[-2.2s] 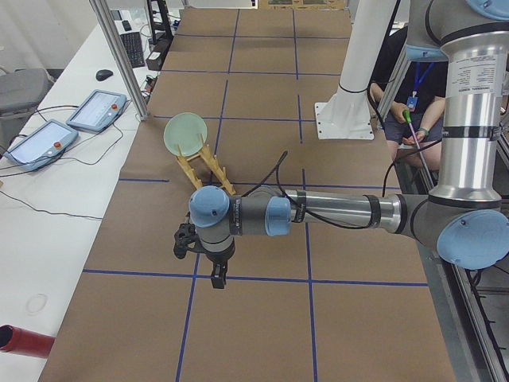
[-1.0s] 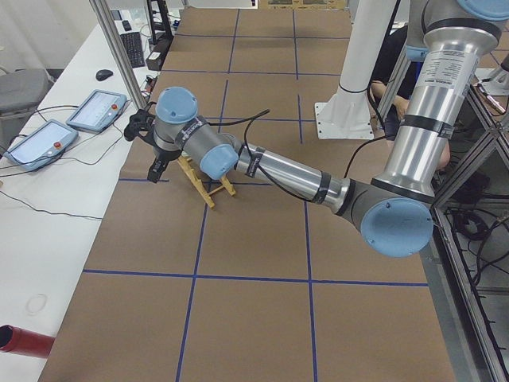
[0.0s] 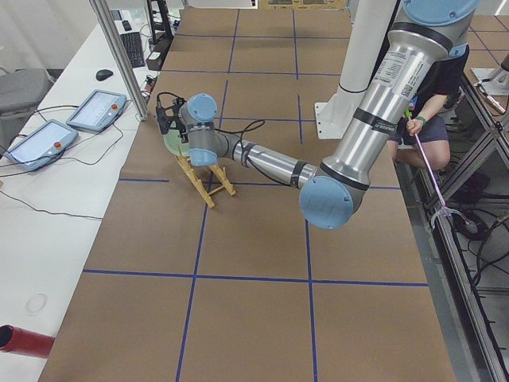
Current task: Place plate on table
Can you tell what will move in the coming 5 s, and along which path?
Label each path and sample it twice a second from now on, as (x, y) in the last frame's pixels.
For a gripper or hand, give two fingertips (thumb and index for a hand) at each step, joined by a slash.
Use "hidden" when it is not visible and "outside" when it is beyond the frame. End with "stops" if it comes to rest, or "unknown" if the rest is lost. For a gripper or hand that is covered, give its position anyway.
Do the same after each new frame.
pale green plate: (183, 137) (183, 137) (183, 137) (183, 137) (183, 137) (187, 137) (186, 134) (181, 125) (176, 116) (195, 95) (217, 85)
green-handled reacher stick: (429, 169) (424, 170) (419, 172) (415, 173) (410, 174) (410, 174) (408, 172) (406, 162) (403, 153) stops
human hand on the right: (410, 124)/(410, 134) (410, 128)/(407, 137) (409, 133)/(405, 139) (408, 136)/(403, 141) (406, 135)/(400, 141) (406, 135)/(400, 141) (406, 134)/(401, 140) (408, 127)/(404, 136) (410, 121)/(407, 132) stops
robot's left gripper: (180, 135)/(175, 112) (188, 128)/(181, 106) (191, 124)/(184, 105) (189, 121)/(184, 108) (187, 117)/(185, 112) (186, 114)/(186, 113) (185, 110)/(185, 110) (184, 103)/(184, 102) (178, 90)/(178, 89) (189, 63)/(189, 62) (217, 59)/(217, 59)

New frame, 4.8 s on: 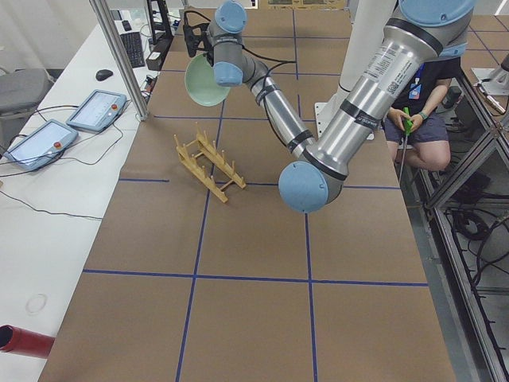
pale green plate: (208, 80) (235, 94) (239, 109) (239, 124) (241, 132) (242, 139) stops
robot's left gripper: (206, 55)/(206, 55) (234, 72)/(234, 72) (251, 91)/(251, 90) (251, 115)/(251, 114) (254, 121)/(256, 121) (254, 120)/(263, 115) (234, 100)/(246, 91) (191, 129)/(202, 114) (193, 231)/(204, 208) (209, 289)/(216, 260) (219, 298)/(224, 267)

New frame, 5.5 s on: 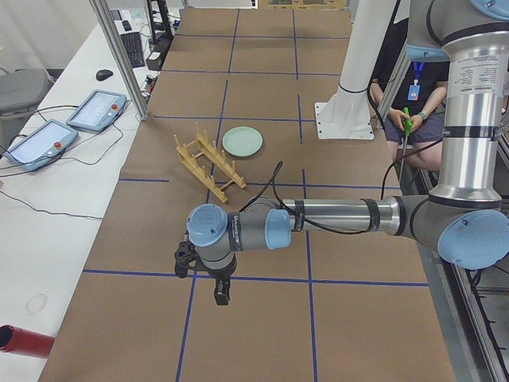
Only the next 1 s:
green-handled reacher stick: (403, 153) (406, 161) (409, 169)
human hand on the right: (410, 121)/(407, 132) (407, 132)/(403, 142) (404, 142)/(398, 150)

